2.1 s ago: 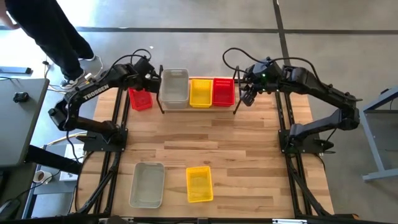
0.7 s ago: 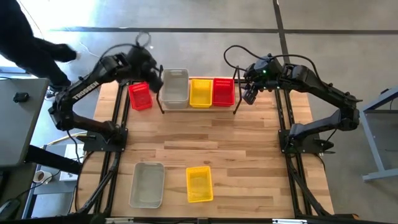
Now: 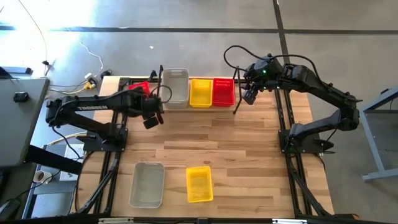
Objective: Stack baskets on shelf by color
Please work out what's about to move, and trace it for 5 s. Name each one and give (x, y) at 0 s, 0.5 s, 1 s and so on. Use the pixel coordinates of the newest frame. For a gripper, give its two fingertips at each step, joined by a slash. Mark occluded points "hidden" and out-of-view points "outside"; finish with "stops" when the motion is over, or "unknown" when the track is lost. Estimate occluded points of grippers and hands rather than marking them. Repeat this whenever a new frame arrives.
robot's left gripper: (149, 103)/(151, 109) (145, 107)/(149, 112) (143, 104)/(147, 109) (139, 103)/(142, 108) (139, 105)/(141, 110) (140, 104)/(142, 110) (133, 105)/(136, 111) (132, 105)/(134, 110) (135, 107)/(138, 112) stops

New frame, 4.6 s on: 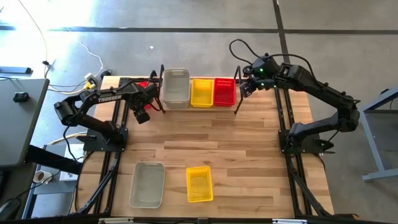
red plastic basket: (143, 96) (143, 97) (141, 95) (138, 87) (138, 65) (153, 60) (176, 96) (194, 128) (192, 134) stops
robot's left gripper: (134, 107)/(137, 112) (135, 110)/(136, 113) (135, 108)/(135, 108) (133, 103)/(133, 103) (131, 81)/(131, 81) (147, 74)/(147, 74) (178, 106)/(178, 106) (180, 142)/(180, 142) (180, 146)/(180, 146) (181, 148)/(181, 148) (180, 149)/(180, 149)
robot's right gripper: (243, 84)/(248, 81) (241, 84)/(246, 81) (241, 84)/(246, 81) (241, 84)/(246, 81) (239, 87)/(243, 83) (233, 87)/(237, 83) (229, 99)/(232, 94) (231, 116)/(232, 110) (231, 113)/(233, 108) stops

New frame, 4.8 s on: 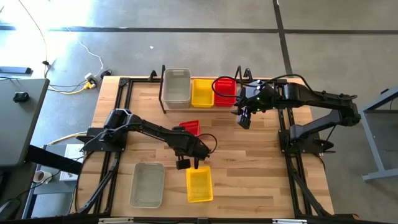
robot's left gripper: (180, 148)/(180, 148) (181, 150)/(181, 151) (183, 148)/(183, 151) (187, 138)/(187, 142) (176, 128)/(177, 131) (162, 123)/(163, 126) (159, 122)/(160, 125) stops
robot's right gripper: (231, 112)/(233, 106) (231, 112)/(233, 106) (231, 112)/(233, 107) (227, 118)/(229, 112) (215, 116)/(217, 109) (197, 115)/(198, 108) (186, 126)/(187, 119) (188, 144)/(188, 136) (190, 155)/(190, 147) (191, 156)/(192, 149) (193, 154)/(193, 153)

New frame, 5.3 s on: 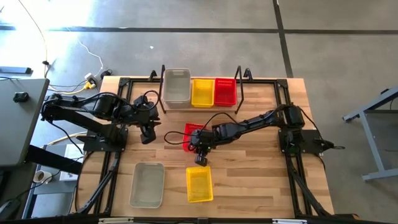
red plastic basket: (195, 138) (199, 131) (208, 113) (216, 93) (224, 77) (224, 83) (225, 87) (225, 89) stops
robot's right gripper: (194, 153)/(194, 152) (199, 145)/(199, 145) (208, 126)/(208, 126) (220, 100)/(220, 100) (224, 96)/(224, 96) (225, 98)/(225, 98) (225, 99)/(225, 99) (225, 100)/(225, 100) (225, 100)/(225, 100) (225, 100)/(226, 96) (226, 104)/(226, 100)

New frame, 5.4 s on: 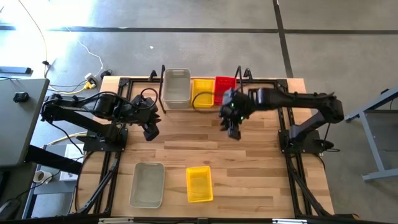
yellow plastic basket: (200, 184) (200, 184) (200, 184) (200, 184) (200, 184) (200, 184) (202, 183) (199, 176) (196, 167) (187, 145) (185, 128)
robot's left gripper: (160, 117)/(161, 120) (160, 118)/(161, 120) (159, 125)/(160, 128) (158, 134)/(159, 137) (158, 143)/(159, 145) (159, 145)/(161, 147) (159, 143)/(161, 149) (159, 143)/(160, 150) (164, 145)/(165, 151) (167, 150)/(167, 157) (172, 146)/(171, 153)
robot's right gripper: (221, 129)/(221, 125) (210, 157)/(210, 152) (203, 164)/(202, 158) (208, 177)/(208, 172) (210, 181)/(212, 177) (208, 178)/(213, 173) (209, 176)/(213, 173) (210, 170)/(210, 169) (202, 155)/(203, 155) (195, 133)/(195, 133) (193, 116)/(193, 116)

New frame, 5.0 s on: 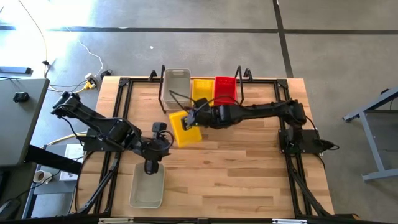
yellow plastic basket: (185, 128) (184, 124) (182, 119) (178, 120) (176, 121) (175, 122) (177, 123) (177, 126) (174, 125) (180, 123) (185, 121)
robot's left gripper: (172, 146)/(171, 153) (174, 139)/(173, 146) (176, 138)/(175, 145) (174, 134)/(172, 141) (173, 134)/(169, 139) (170, 134)/(168, 136) (170, 134)/(169, 134) (171, 140)/(171, 140) (171, 142)/(171, 142) (180, 138)/(180, 138) (187, 134)/(187, 134)
robot's right gripper: (193, 116)/(193, 116) (191, 112)/(191, 112) (189, 106)/(189, 106) (182, 106)/(182, 106) (181, 109)/(181, 109) (180, 110)/(180, 110) (183, 112)/(183, 112) (185, 112)/(186, 111) (185, 122)/(186, 116) (195, 135)/(191, 129) (200, 134)/(197, 128)

